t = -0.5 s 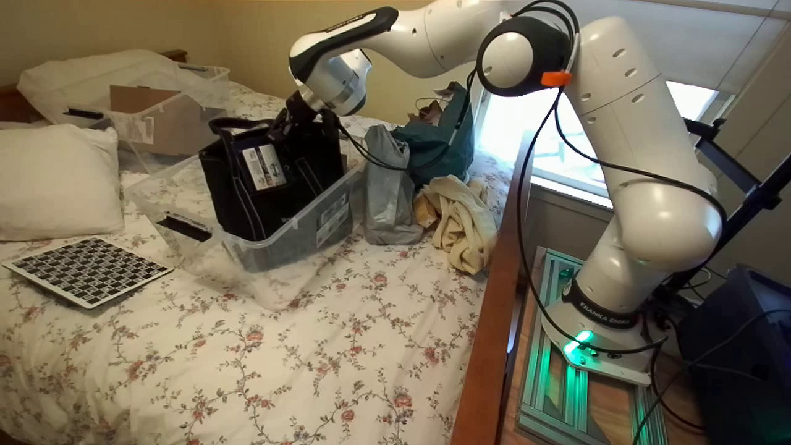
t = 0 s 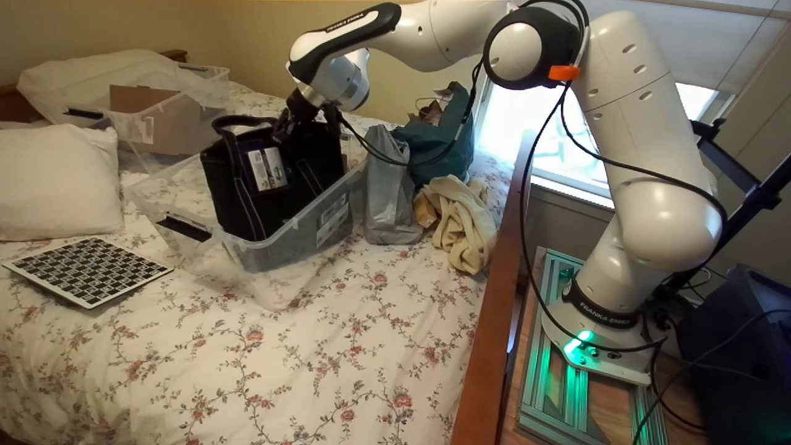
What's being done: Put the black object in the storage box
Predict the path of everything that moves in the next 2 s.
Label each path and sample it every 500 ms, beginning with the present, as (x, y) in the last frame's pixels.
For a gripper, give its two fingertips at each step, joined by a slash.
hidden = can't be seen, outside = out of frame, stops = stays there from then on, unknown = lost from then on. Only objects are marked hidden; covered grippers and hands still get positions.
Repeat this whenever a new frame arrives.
gripper: (271, 145)/(271, 145) (279, 150)/(279, 151) (274, 140)/(274, 141) (279, 127)/(275, 134) (284, 122)/(275, 129)

